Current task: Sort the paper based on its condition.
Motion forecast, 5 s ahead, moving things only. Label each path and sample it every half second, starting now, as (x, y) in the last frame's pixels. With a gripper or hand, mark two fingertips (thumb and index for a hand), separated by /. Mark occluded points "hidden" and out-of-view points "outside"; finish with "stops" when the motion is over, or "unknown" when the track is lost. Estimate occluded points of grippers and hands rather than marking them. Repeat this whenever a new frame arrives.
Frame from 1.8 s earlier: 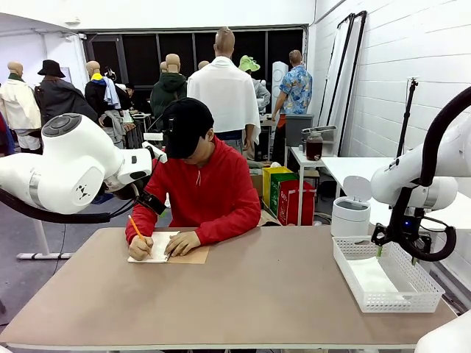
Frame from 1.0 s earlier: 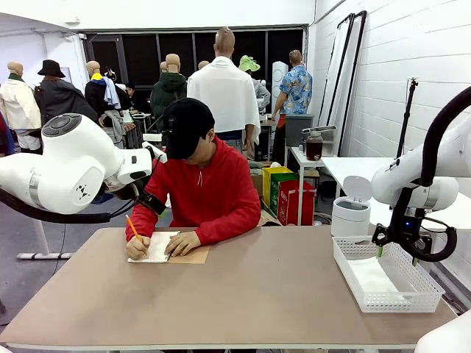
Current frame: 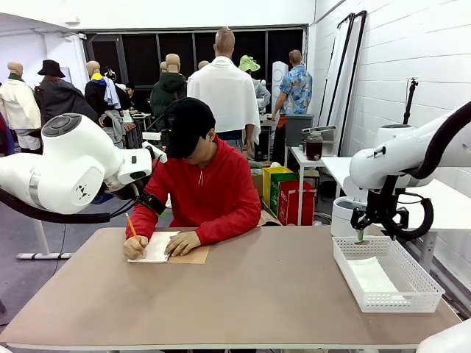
orange pencil: (135, 235) (131, 235) (130, 235) (129, 236) (127, 236) (125, 234) (124, 227) (168, 232) (225, 246) stops
right gripper: (361, 240)/(392, 242) (344, 238)/(369, 234) (335, 238)/(357, 233) (331, 236)/(352, 231) (315, 218)/(333, 215) (304, 203)/(317, 201) (309, 207)/(316, 203) (307, 199)/(314, 196) stops
hand on the left: (144, 247)/(143, 253) (139, 246)/(138, 252) (138, 246)/(136, 252) (137, 246)/(135, 252) (135, 246)/(133, 252) (133, 246)/(130, 251) (130, 238)/(127, 243) (171, 229)/(165, 232) (164, 247)/(157, 257) stops
hand on the right: (171, 237)/(166, 252) (171, 237)/(166, 252) (171, 237)/(166, 252) (171, 237)/(166, 252) (171, 237)/(166, 252) (171, 237)/(166, 252) (171, 236)/(166, 252) (176, 228)/(177, 236) (222, 243)/(228, 245) (221, 245)/(227, 246) (190, 233)/(197, 240)

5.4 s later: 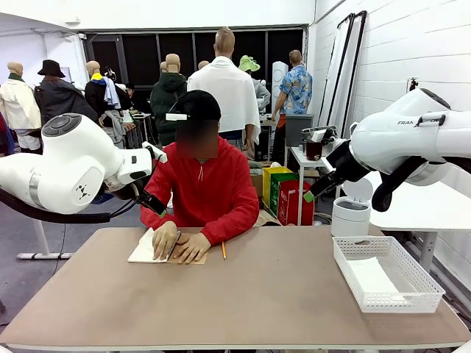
white paper sheet: (155, 245) (162, 235) (169, 226) (168, 224) (167, 223) (166, 221) (163, 220) (163, 220) (164, 224) (177, 220) (187, 216)
hand on the left: (171, 246)/(162, 259) (183, 236)/(175, 246) (194, 224)/(188, 234) (185, 222)/(181, 229) (177, 219)/(173, 225) (168, 216)/(165, 220) (145, 232)/(144, 239) (136, 239)/(137, 247) (152, 227)/(158, 235) (173, 217)/(182, 225) (184, 214)/(192, 223)
hand on the right: (178, 242)/(174, 257) (182, 243)/(174, 257) (182, 243)/(174, 257) (183, 233)/(176, 247) (184, 223)/(177, 237) (185, 213)/(178, 227) (183, 220)/(177, 230) (182, 223)/(177, 232) (183, 224)/(178, 233) (186, 217)/(180, 224) (188, 209)/(181, 214)

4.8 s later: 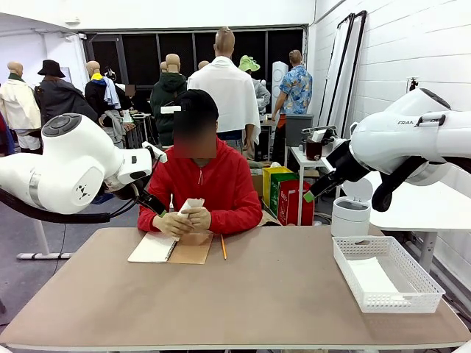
white paper sheet: (188, 214) (187, 218) (189, 215) (193, 207) hidden hidden hidden (215, 235) (247, 268) (250, 267) (250, 267)
right gripper: (306, 199)/(313, 196) (306, 199)/(313, 196) (306, 199)/(313, 196) (306, 199)/(313, 196) (306, 199)/(313, 196) (306, 199)/(313, 196) (306, 199)/(313, 196) (306, 199)/(313, 196) (306, 199)/(313, 196) (306, 199)/(313, 196) (291, 213)/(298, 208)
hand on the left: (184, 216)/(193, 224) (185, 210)/(191, 223) (187, 204)/(192, 216) (191, 197)/(197, 205) (193, 199)/(198, 210) (184, 202)/(187, 215) (175, 206)/(177, 221) (165, 218)/(165, 232) (157, 239)/(153, 246) stops
hand on the right: (188, 210)/(182, 213) (186, 207)/(179, 215) (190, 203)/(185, 217) (199, 199)/(199, 221) (199, 205)/(171, 218) (198, 208)/(180, 218) (198, 210)/(189, 218) (207, 227)/(215, 231) (226, 253)/(252, 252) (219, 240)/(230, 238) (221, 238)/(229, 239)

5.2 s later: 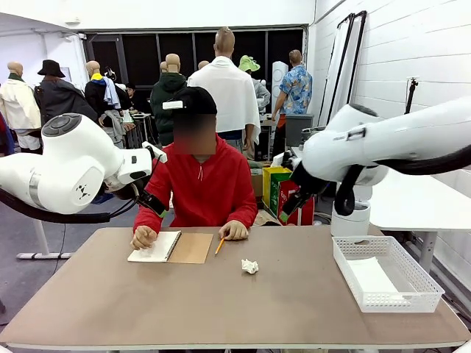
orange pencil: (221, 243) (220, 242) (189, 221) (150, 226) (145, 236) (147, 237) (148, 237) (148, 237) (149, 235) (148, 235) (144, 235)
right gripper: (282, 220)/(289, 214) (274, 230)/(281, 223) (274, 229)/(280, 222) (266, 243)/(272, 234) (255, 254)/(262, 245) (251, 261)/(257, 250) (249, 267)/(255, 255) (249, 271)/(254, 259) (249, 273)/(254, 261) (249, 272)/(253, 264) (250, 270)/(252, 267)
hand on the left: (155, 237)/(151, 245) (158, 237)/(156, 246) (189, 215)/(181, 223) (155, 229)/(153, 239) (157, 246)/(156, 252) (159, 247)/(157, 253) (159, 247)/(156, 253) (158, 247)/(155, 253) (158, 246)/(155, 253) (155, 246)/(152, 252) (151, 247)/(147, 252)
hand on the right: (221, 238)/(228, 238) (220, 236)/(227, 238) (197, 213)/(199, 222) (175, 228)/(176, 237) (170, 238)/(164, 251) stops

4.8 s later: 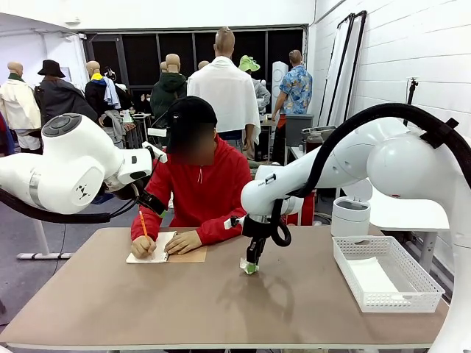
white paper sheet: (249, 266) (248, 265) (279, 235) (305, 210) (315, 206) (325, 201) (340, 196) (349, 194) (352, 198) stops
orange pencil: (146, 235) (141, 235) (139, 235) (138, 235) (135, 235) (132, 235) (131, 236) (127, 236) (122, 238) (121, 237) (118, 236)
right gripper: (250, 271)/(252, 267) (251, 269)/(252, 266) (281, 239)/(282, 236) (307, 213)/(309, 211) (316, 209)/(319, 207) (325, 204)/(328, 203) (339, 200)/(343, 199) (348, 198)/(352, 198) (350, 201)/(354, 201) stops
hand on the left: (152, 246)/(149, 252) (148, 247)/(144, 252) (146, 247)/(143, 252) (144, 247)/(141, 252) (142, 248)/(138, 252) (139, 248)/(135, 252) (138, 247)/(134, 253) (134, 248)/(130, 253) (130, 249)/(127, 254) (129, 248)/(125, 253) (125, 244)/(122, 250)

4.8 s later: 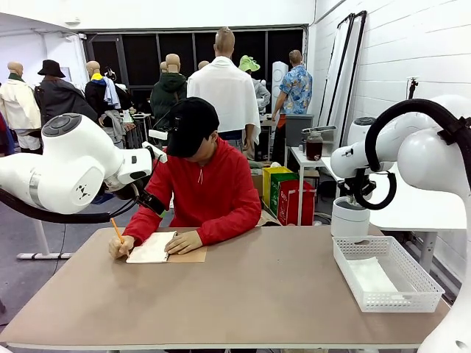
white paper sheet: (152, 248) (152, 248) (152, 248) (152, 248) (152, 248) (152, 248) (152, 248) (152, 248) (152, 247) (155, 241) (160, 231)
orange pencil: (120, 237) (116, 235) (105, 233) (169, 232) (215, 243) stops
right gripper: (349, 202)/(354, 202) (344, 201)/(361, 203) (340, 201)/(366, 204) (340, 201)/(366, 204) (340, 201)/(366, 204) (334, 198)/(361, 201) (317, 198)/(343, 199) (306, 207)/(330, 207) (303, 206)/(327, 206) (288, 200)/(308, 199) (284, 206)/(298, 203)
hand on the left: (127, 246)/(123, 252) (122, 240)/(121, 248) (124, 224)/(122, 232) (168, 229)/(165, 235) (155, 243)/(149, 250) (162, 250)/(158, 262) (163, 249)/(159, 260) (163, 246)/(160, 255) (165, 246)/(160, 259) (173, 243)/(164, 255) (182, 230)/(175, 240)
hand on the right: (171, 238)/(165, 251) (171, 238)/(165, 251) (171, 238)/(165, 251) (178, 218)/(177, 231) (214, 237)/(219, 240) (212, 242)/(222, 243) (209, 237)/(219, 240) (207, 235)/(216, 238) (182, 239)/(179, 253) (177, 246)/(176, 259) (176, 248)/(176, 259)

